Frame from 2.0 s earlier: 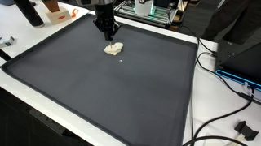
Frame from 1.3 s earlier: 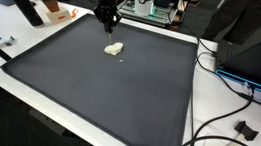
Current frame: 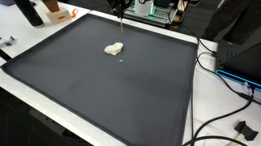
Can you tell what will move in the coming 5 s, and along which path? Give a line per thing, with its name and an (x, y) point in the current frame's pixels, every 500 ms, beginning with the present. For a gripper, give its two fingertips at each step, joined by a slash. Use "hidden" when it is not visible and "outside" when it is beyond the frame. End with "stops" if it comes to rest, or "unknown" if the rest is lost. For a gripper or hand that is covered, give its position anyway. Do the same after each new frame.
thin wooden stick: (121, 24) (124, 24) (130, 30) (137, 36) (140, 38) (136, 39) (129, 40) (125, 42) (123, 44) (122, 46) (119, 43)
gripper: (119, 18)/(121, 19) (120, 17)/(122, 17) (128, 27)/(131, 26) (133, 33)/(136, 32) (136, 35)/(138, 34) (132, 35)/(134, 34) (124, 36)/(127, 35) (120, 38)/(122, 38) (119, 41)/(121, 40) (117, 42)/(119, 41) (115, 39)/(117, 38)

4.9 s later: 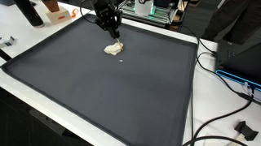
thin wooden stick: (119, 43) (116, 38) (114, 34) (111, 29) (109, 25) (107, 24) (102, 25) (99, 27) (97, 29) (96, 32) (98, 36)
gripper: (115, 39)/(117, 39) (112, 34)/(114, 33) (110, 28)/(112, 28) (108, 23)/(111, 24) (107, 19)/(109, 19) (106, 17)/(108, 18) (99, 18)/(101, 19) (94, 19)/(96, 21) (95, 23)/(97, 25) (97, 27)/(98, 29) (99, 31)/(100, 33)

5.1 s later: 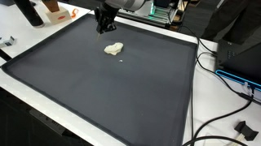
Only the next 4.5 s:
thin wooden stick: (98, 36) (98, 38) (98, 39) (99, 40) (100, 39) (102, 37) (107, 33) (111, 30) (114, 28) (116, 26)
gripper: (99, 31)/(100, 33) (99, 33)/(101, 35) (99, 35)/(100, 36) (99, 36)/(101, 37) (101, 36)/(102, 38) (102, 33)/(104, 34) (106, 27)/(108, 29) (110, 24)/(112, 25) (113, 21)/(115, 21) (114, 20)/(117, 20)

